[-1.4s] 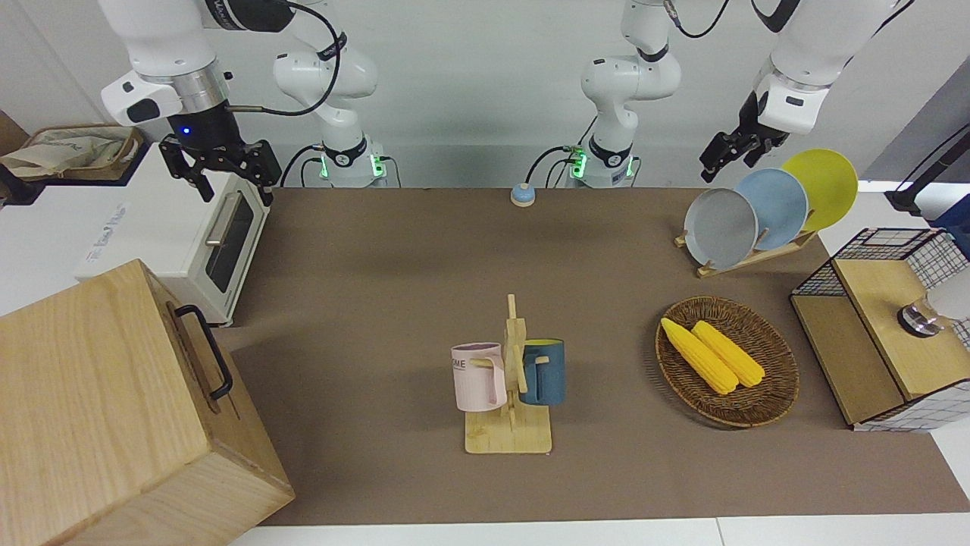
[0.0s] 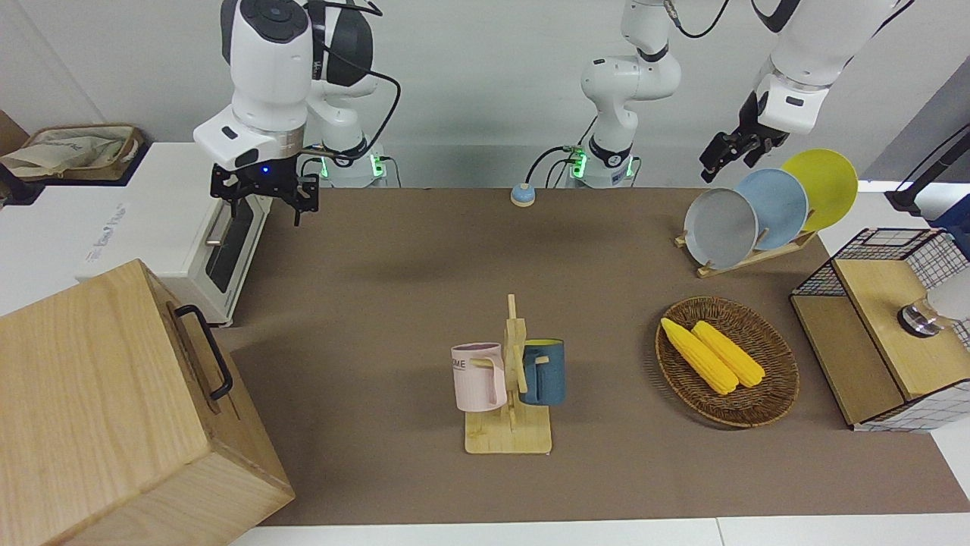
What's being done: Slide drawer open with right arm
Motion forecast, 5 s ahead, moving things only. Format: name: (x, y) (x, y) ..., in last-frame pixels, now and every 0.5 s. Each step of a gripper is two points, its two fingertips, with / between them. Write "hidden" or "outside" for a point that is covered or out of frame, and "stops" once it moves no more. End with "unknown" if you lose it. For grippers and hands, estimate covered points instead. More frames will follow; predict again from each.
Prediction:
wooden drawer with black handle: (115, 416) (115, 416) (115, 416) (115, 416) (115, 416) (115, 416) (115, 416) (116, 415) (135, 404) (172, 383) (223, 356)
small green box: hidden hidden hidden hidden hidden hidden hidden hidden hidden (198, 351) (251, 323)
robot's right gripper: (238, 214)/(295, 221) (231, 224)/(284, 241) (242, 261)/(280, 280) (221, 288)/(252, 307) (197, 303)/(226, 323) (192, 315)/(219, 332) (184, 325)/(205, 339) (191, 334)/(197, 338) (212, 323)/(220, 328) (250, 305)/(256, 309) (303, 277)/(309, 282)

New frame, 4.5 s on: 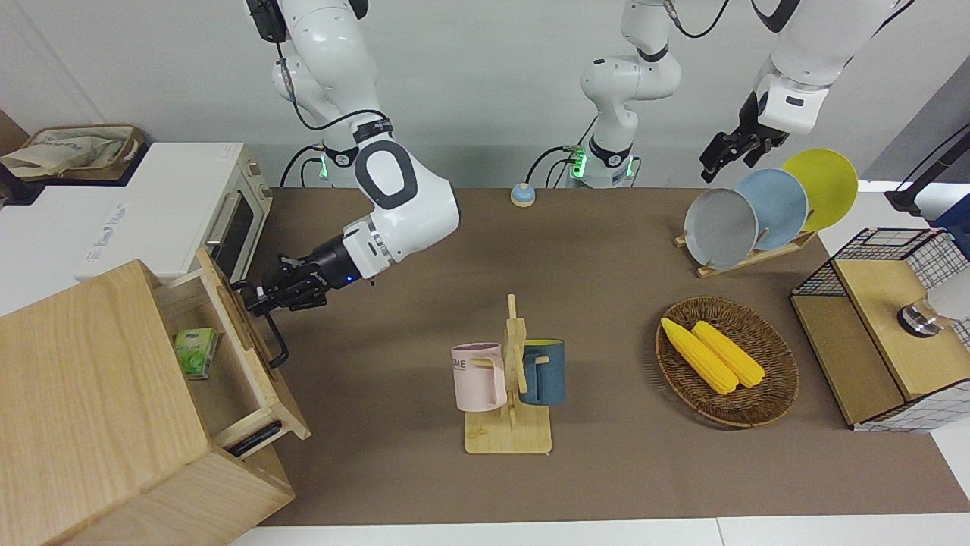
wooden drawer with black handle: (168, 385) (220, 358) (261, 336) (276, 328) stops
small green box: (194, 353) (247, 324) (292, 300) (306, 291) stops
robot's right gripper: (247, 306)/(254, 311) (300, 279)/(306, 283) (344, 255)/(349, 260) (357, 248)/(362, 252) (358, 242)/(366, 250) (359, 216)/(383, 243) (380, 211)/(406, 237) (382, 206)/(412, 231) (353, 199)/(397, 221) (300, 166)/(354, 178) (273, 165)/(324, 173)

